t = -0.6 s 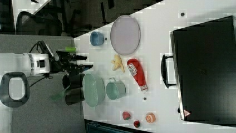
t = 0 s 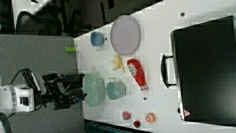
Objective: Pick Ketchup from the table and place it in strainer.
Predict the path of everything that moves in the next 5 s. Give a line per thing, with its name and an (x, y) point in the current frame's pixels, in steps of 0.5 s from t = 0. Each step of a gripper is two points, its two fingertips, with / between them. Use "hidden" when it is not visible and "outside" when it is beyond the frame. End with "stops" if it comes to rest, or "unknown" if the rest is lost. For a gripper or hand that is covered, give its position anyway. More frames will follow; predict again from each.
red ketchup bottle: (138, 75) (138, 75) (138, 75) (138, 75) (138, 74) (138, 74) (133, 74) (122, 74) (108, 76) (91, 80) (83, 85)
black two-finger robot gripper: (84, 75)/(87, 95) (99, 74)/(102, 86) (113, 72)/(116, 78) (127, 70)/(131, 70) (132, 71)/(136, 71) (137, 71)/(140, 72) (136, 72)/(139, 73) (125, 72)/(128, 73) (110, 75)/(113, 76) (93, 79)/(96, 79) (86, 84)/(88, 85)

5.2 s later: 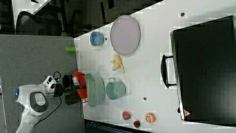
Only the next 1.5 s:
red ketchup bottle: (80, 87) (81, 87) (88, 89) (93, 90)
black two-finger robot gripper: (83, 86)/(86, 87) (84, 87)/(86, 88) (89, 87)/(91, 88) (93, 88)/(94, 89)

